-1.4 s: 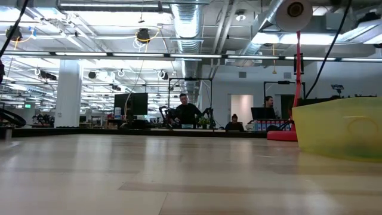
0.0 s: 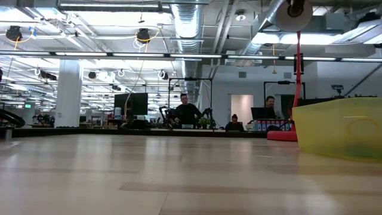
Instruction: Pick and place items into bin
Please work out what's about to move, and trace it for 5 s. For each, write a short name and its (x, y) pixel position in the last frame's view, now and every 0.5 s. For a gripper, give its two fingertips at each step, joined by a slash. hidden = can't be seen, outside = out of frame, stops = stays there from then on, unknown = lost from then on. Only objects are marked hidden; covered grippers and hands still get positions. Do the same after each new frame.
robot's left gripper: outside outside (95, 11)/(95, 1) (106, 49)/(106, 41) (104, 62)/(102, 53) stops
robot's right gripper: outside outside/(274, 17) (301, 12)/(293, 27) (294, 38)/(290, 51) (292, 52)/(289, 64) stops

